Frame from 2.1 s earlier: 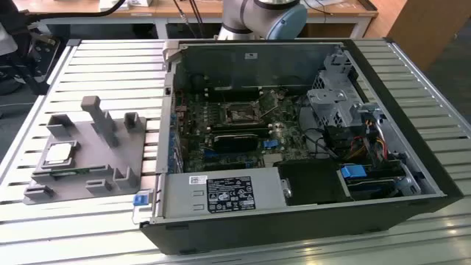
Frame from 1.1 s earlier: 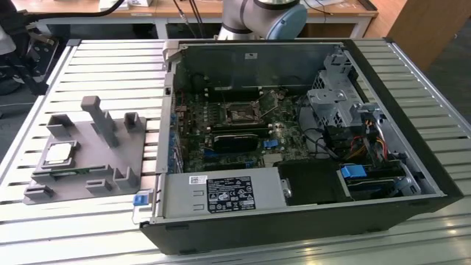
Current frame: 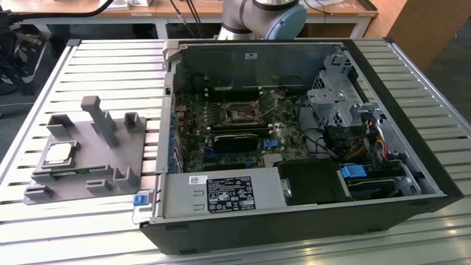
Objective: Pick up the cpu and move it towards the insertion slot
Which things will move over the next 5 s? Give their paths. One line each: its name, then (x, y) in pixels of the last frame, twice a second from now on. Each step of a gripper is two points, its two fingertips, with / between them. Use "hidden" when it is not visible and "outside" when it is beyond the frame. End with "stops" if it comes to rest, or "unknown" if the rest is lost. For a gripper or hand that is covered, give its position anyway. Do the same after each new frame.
gripper: (30, 91)/(30, 91) (24, 91)/(24, 91) (16, 92)/(16, 92) (9, 92)/(8, 92) (9, 94)/(8, 94) (11, 99)/(11, 99) (14, 103)/(13, 103) (17, 106)/(17, 106) (20, 109)/(19, 109) (22, 111)/(22, 111) (24, 114)/(24, 114)

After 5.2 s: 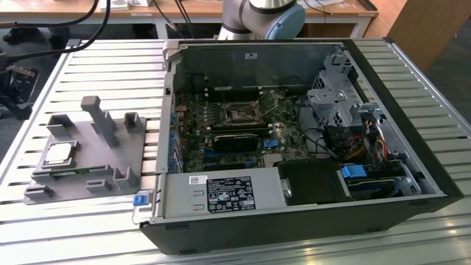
gripper: (25, 115)/(25, 115) (30, 118)/(24, 119) (38, 120)/(19, 122) (45, 122)/(13, 124) (49, 123)/(12, 126) (50, 126)/(14, 130) (52, 129)/(16, 132) (53, 131)/(18, 135) (55, 134)/(20, 137) (58, 137)/(23, 141) (60, 140)/(26, 144)

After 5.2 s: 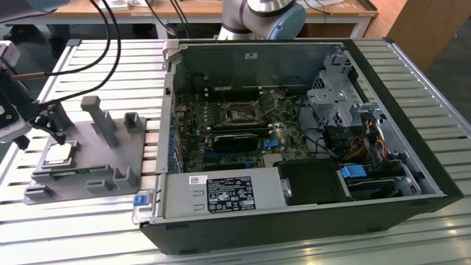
gripper: (61, 141)/(27, 145) (63, 143)/(29, 147) (64, 145)/(31, 149) (66, 147)/(33, 151) (68, 149)/(35, 153) (69, 150)/(37, 154) (69, 149)/(37, 153) (70, 149)/(38, 153) (71, 150)/(40, 154) (72, 150)/(41, 154) (70, 152)/(44, 155)

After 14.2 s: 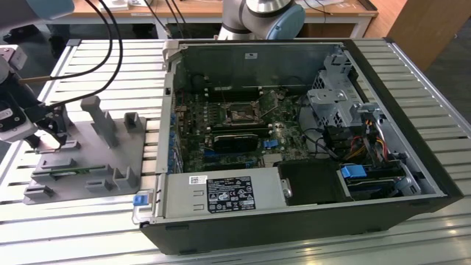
square silver CPU: (49, 142) (48, 141) (47, 140) (47, 139) (46, 138) (45, 137) (45, 137) (44, 135) (42, 134) stops
gripper: (61, 141)/(38, 144) (61, 140)/(37, 143) (60, 139)/(37, 142) (60, 138)/(36, 141) (59, 138)/(35, 140) (58, 137)/(34, 139) (58, 136)/(34, 138) (57, 134)/(32, 137) (55, 133)/(31, 135) (54, 131)/(30, 133) (53, 129)/(28, 132)

